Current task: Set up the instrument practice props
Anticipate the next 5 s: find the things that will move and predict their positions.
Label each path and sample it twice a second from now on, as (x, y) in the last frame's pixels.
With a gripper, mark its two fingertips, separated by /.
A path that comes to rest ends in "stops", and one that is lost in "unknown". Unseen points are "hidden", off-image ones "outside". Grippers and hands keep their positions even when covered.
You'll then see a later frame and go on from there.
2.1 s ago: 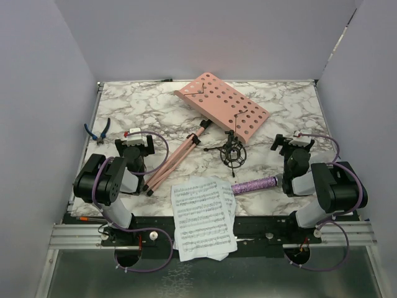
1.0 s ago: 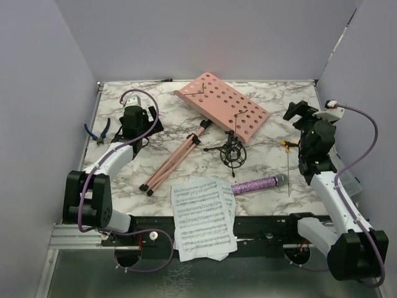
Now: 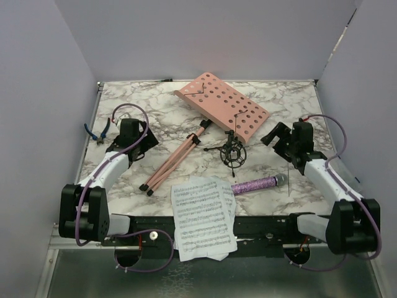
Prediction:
pink music stand: (213, 118) (213, 118) (213, 118) (212, 118) (211, 117) (209, 116) (206, 114) (203, 108) (199, 93) (194, 70) (190, 64)
robot's left gripper: (137, 150)/(155, 140) (154, 149)/(172, 144) (153, 147)/(172, 142) (155, 147)/(173, 142) (155, 154)/(174, 148) (161, 158)/(181, 156) (166, 159)/(183, 158) (179, 158)/(180, 158) (177, 154)/(178, 154) (172, 142)/(173, 142) (175, 132)/(176, 132)
robot's right gripper: (263, 139)/(278, 151) (247, 134)/(255, 146) (245, 122)/(248, 134) (244, 119)/(245, 127) (242, 115)/(242, 116) (238, 113)/(238, 113) (232, 109)/(232, 109) (230, 103)/(230, 103) (229, 94)/(229, 94) (231, 85)/(231, 85) (229, 86)/(229, 86)

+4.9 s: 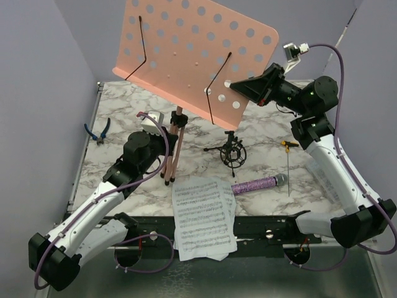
pink music stand: (192, 63) (184, 65) (182, 64) (164, 63) (159, 56) (163, 58) (171, 61) (172, 61) (172, 61) (175, 62) (179, 65)
robot's left gripper: (174, 134)/(175, 134) (177, 124)/(178, 125) (177, 124)/(178, 124) (177, 124)/(178, 124) (179, 123)/(180, 123) (181, 124)/(182, 124) (182, 125)/(183, 126) (183, 126)/(184, 126) (183, 126)/(184, 126) (184, 126)/(185, 127) (186, 128)/(187, 128)
robot's right gripper: (230, 86)/(230, 86) (220, 94)/(220, 94) (219, 96)/(219, 95) (219, 101)/(220, 96) (217, 104)/(221, 94) (222, 101)/(229, 93) (235, 104)/(247, 95) (230, 138)/(244, 123) (214, 151)/(224, 138) (196, 142)/(201, 127) (193, 121)/(195, 105)

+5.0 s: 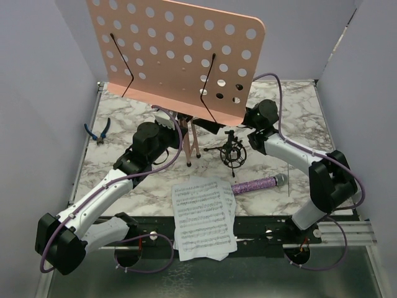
pink music stand: (179, 65) (182, 66) (184, 67) (181, 65) (182, 64) (192, 67) (189, 68) (186, 69) (187, 69) (184, 67) (177, 64)
robot's left gripper: (186, 128)/(187, 128) (186, 130)/(188, 130) (187, 131)/(188, 131) (187, 131)/(188, 131) (185, 131)/(187, 132) (177, 126)/(187, 129) (173, 134)/(186, 138) (176, 138)/(186, 142) (185, 140)/(185, 140) (182, 140)/(183, 141) (176, 136)/(176, 137)
robot's right gripper: (193, 121)/(195, 105) (185, 113)/(183, 99) (179, 110)/(175, 97) (175, 106)/(175, 104) (176, 106)/(176, 103) (180, 104)/(180, 101) (177, 106)/(178, 102) (177, 107)/(178, 103) (177, 106)/(177, 103) (176, 105)/(177, 102) (170, 98)/(170, 95)

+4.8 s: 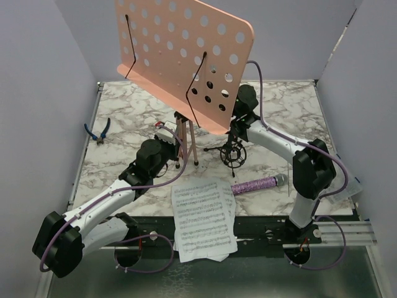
pink music stand: (181, 65) (172, 61) (166, 59) (170, 56) (165, 51) (164, 50) (163, 49) (167, 51) (180, 58) (185, 59) (188, 58)
robot's left gripper: (179, 138)/(180, 138) (173, 134)/(174, 134) (172, 133)/(173, 133) (170, 131)/(171, 131) (165, 126)/(166, 126) (165, 124)/(166, 124) (165, 124)/(166, 124) (164, 124)/(165, 124) (169, 126)/(169, 126) (163, 129)/(170, 129) (156, 127)/(176, 127)
robot's right gripper: (173, 102)/(173, 99) (166, 95)/(167, 92) (164, 89)/(165, 86) (165, 83)/(167, 80) (160, 72)/(162, 69) (160, 70)/(161, 67) (158, 68)/(160, 65) (162, 67)/(163, 64) (172, 80)/(173, 77) (172, 83)/(174, 80) (176, 80)/(177, 78)

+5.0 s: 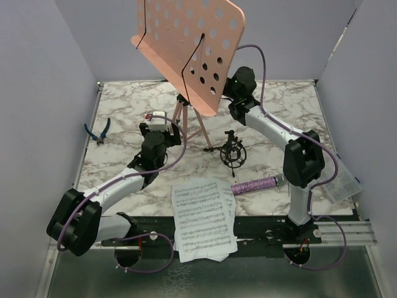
pink music stand: (188, 58) (185, 59) (177, 58) (163, 52) (160, 50) (170, 50) (180, 50) (180, 51) (179, 51) (182, 50) (187, 46)
robot's left gripper: (156, 127)/(176, 127) (168, 118)/(181, 121) (176, 114)/(177, 115) (172, 115)/(174, 115) (167, 116)/(169, 116) (165, 114)/(167, 114) (168, 113)/(170, 113) (169, 115)/(171, 115) (170, 119)/(172, 120) (172, 119)/(174, 119) (172, 119)/(175, 119)
robot's right gripper: (176, 80)/(177, 77) (175, 82)/(176, 79) (172, 80)/(173, 77) (162, 79)/(163, 76) (160, 78)/(161, 75) (162, 75)/(163, 72) (172, 75)/(173, 73) (172, 76)/(173, 73) (172, 71)/(173, 67) (171, 69)/(172, 65) (176, 67)/(177, 64)

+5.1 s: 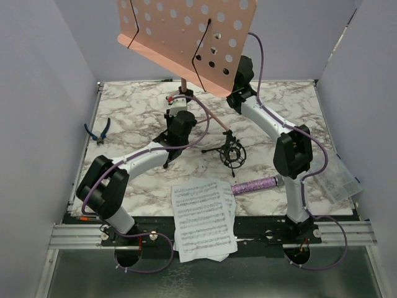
pink music stand: (188, 45) (186, 45) (149, 40) (162, 39) (176, 39) (182, 39) (183, 40) (184, 40) (184, 39) (187, 39) (189, 39)
robot's left gripper: (172, 119)/(175, 119) (172, 120)/(176, 119) (163, 117)/(168, 115) (163, 115)/(166, 114) (174, 115)/(178, 114) (176, 115)/(180, 115) (176, 122)/(193, 119) (178, 122)/(193, 120) (186, 123)/(199, 120) (192, 122)/(206, 120) (190, 122)/(209, 119)
robot's right gripper: (176, 68)/(177, 65) (175, 69)/(177, 66) (178, 88)/(183, 84) (184, 91)/(191, 86) (193, 95)/(196, 93) (195, 94)/(197, 93) (195, 101)/(202, 98) (202, 102)/(206, 101) (201, 97)/(202, 96) (197, 104)/(199, 103) (197, 108)/(202, 106)

